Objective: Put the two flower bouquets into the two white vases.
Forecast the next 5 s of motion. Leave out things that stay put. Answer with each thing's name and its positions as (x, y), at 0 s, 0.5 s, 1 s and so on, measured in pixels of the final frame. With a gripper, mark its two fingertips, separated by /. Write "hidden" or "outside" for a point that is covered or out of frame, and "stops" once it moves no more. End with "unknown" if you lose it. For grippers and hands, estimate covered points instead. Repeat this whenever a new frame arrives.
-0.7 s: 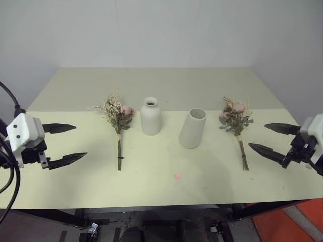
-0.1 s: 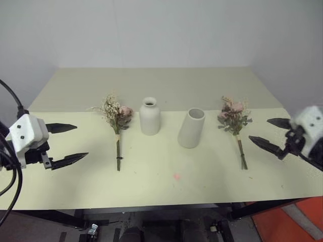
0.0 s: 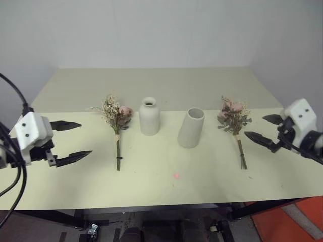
bouquet with pink roses and eucalyptus: (236, 126) (236, 126) (236, 126) (234, 73) (231, 34) (218, 40) (204, 62) (192, 77) (188, 81) stops
bouquet with pink roses and cream sprigs: (116, 125) (116, 125) (116, 125) (116, 125) (116, 125) (116, 125) (116, 125) (116, 125) (116, 125) (118, 125) (106, 94)
left gripper: (82, 125)/(93, 151) (91, 128)/(101, 154) (98, 132)/(107, 157) (101, 127)/(110, 153) (103, 125)/(112, 151) (102, 129)/(111, 154) (101, 128)/(110, 152) (96, 125)/(110, 145) (100, 128)/(114, 136) (116, 136)/(121, 139) (109, 113)/(112, 115)
right gripper: (262, 117)/(244, 132) (247, 123)/(234, 134) (233, 131)/(230, 134) (228, 85)/(224, 87) (221, 51)/(216, 52) (209, 57)/(204, 59) (203, 74)/(190, 81) (207, 95)/(190, 107) (218, 114)/(205, 130) (221, 118)/(207, 136) (223, 120)/(209, 138)

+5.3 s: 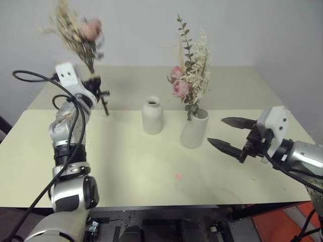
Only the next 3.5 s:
bouquet with pink roses and cream sprigs: (84, 48) (92, 35) (109, 36) (130, 38) (149, 47) (158, 64) stops
left gripper: (97, 77)/(100, 78) (108, 59)/(111, 59) (124, 61)/(128, 61) (141, 63)/(145, 63) (153, 76)/(158, 76) (146, 82)/(159, 89) (118, 86)/(135, 101) (93, 97)/(110, 118)
right gripper: (221, 120)/(207, 139) (222, 120)/(207, 139) (224, 122)/(209, 141) (226, 124)/(210, 142) (227, 124)/(210, 142) (226, 123)/(210, 142) (231, 125)/(216, 143) (240, 126)/(225, 143)

